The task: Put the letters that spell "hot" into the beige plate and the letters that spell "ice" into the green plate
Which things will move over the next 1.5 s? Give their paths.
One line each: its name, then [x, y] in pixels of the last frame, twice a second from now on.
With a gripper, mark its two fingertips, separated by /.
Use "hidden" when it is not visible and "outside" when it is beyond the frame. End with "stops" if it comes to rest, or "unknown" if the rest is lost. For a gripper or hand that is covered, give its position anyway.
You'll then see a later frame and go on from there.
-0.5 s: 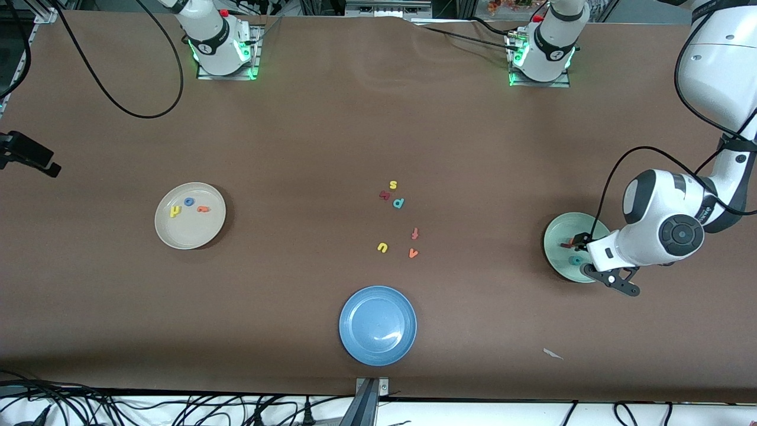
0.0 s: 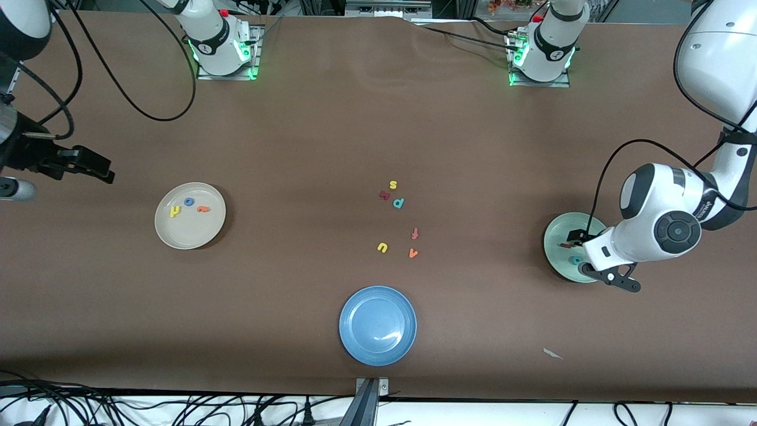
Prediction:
robot's left gripper: [572, 243]/[605, 255] [581, 233]/[616, 243] [604, 216]/[640, 222] [623, 178]/[666, 181]
robot's right gripper: [64, 176]/[110, 179] [78, 192]/[122, 195] [94, 200]/[137, 203] [82, 185]/[126, 190]

